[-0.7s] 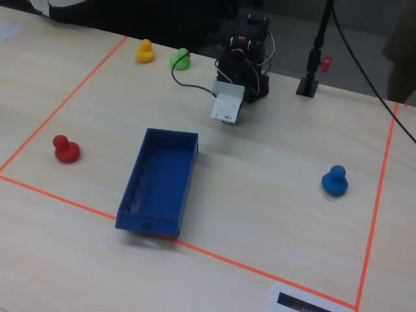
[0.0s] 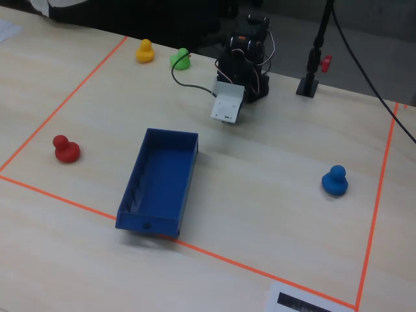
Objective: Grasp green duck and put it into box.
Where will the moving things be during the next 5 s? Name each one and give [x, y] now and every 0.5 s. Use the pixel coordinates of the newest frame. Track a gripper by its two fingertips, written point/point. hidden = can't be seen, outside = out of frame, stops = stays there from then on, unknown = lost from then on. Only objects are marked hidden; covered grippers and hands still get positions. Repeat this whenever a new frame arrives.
green duck: [180, 60] [180, 60] [180, 60] [180, 60] [180, 60] [180, 60] [180, 60] [180, 60] [181, 59] [182, 55] [174, 43]
gripper: [227, 124]/[227, 124] [225, 123]/[225, 123] [226, 124]/[226, 124] [226, 124]/[228, 124] [217, 117]/[217, 117] [101, 11]/[99, 19] [172, 11]/[155, 25] [183, 46]/[169, 63] [185, 51]/[175, 70] [187, 55]/[183, 65] [182, 54]/[180, 57]

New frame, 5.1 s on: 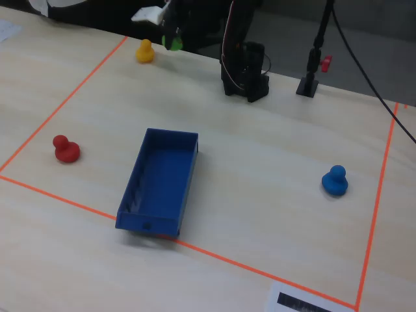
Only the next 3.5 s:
green duck: [172, 41] [147, 59] [158, 111] [170, 151] [179, 169] stops
gripper: [172, 49]/[170, 52] [141, 64]/[141, 66] [158, 131]/[160, 133] [164, 156]/[172, 159] [151, 118]/[172, 129] [224, 120]/[224, 120] [231, 125]/[231, 125] [229, 125]/[234, 126]

